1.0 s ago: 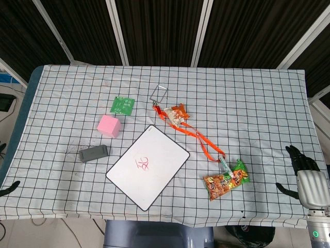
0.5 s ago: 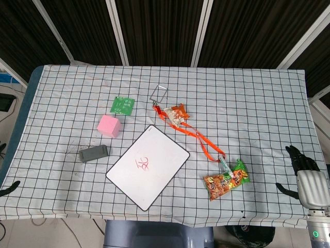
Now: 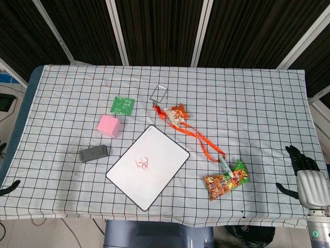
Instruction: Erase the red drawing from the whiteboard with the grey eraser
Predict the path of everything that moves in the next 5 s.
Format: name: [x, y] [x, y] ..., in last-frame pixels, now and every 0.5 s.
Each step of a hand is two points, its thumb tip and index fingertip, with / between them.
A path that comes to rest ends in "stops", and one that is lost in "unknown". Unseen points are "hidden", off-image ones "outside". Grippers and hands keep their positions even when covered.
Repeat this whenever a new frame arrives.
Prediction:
grey eraser: [93, 153] [93, 153] [93, 153] [93, 153] [93, 153] [93, 153] [95, 152] [105, 147] [127, 144] [142, 150] [144, 157]
left robot hand: [20, 181]/[6, 144] [40, 173]/[34, 136] [64, 167]/[62, 134] [79, 165]/[82, 139] [88, 164]/[92, 143] [91, 161]/[94, 144] [92, 160]/[95, 143] [102, 155]/[106, 138] [122, 151]/[129, 135] [136, 156]/[146, 141] [139, 163]/[149, 148]

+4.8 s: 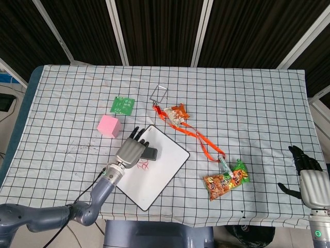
grey eraser: [143, 152] [145, 163] [146, 171] [146, 164] [146, 152] [147, 147] [121, 142] [95, 140] [82, 145] stops
left robot hand: [138, 159]/[148, 144] [139, 169]/[150, 154] [141, 177]/[152, 162] [141, 170]/[152, 155] [140, 158]/[151, 143] [142, 153]/[153, 137] [115, 148]/[125, 131] [91, 147]/[99, 129] [78, 152]/[86, 135] [80, 158]/[91, 132] [61, 161]/[69, 127]

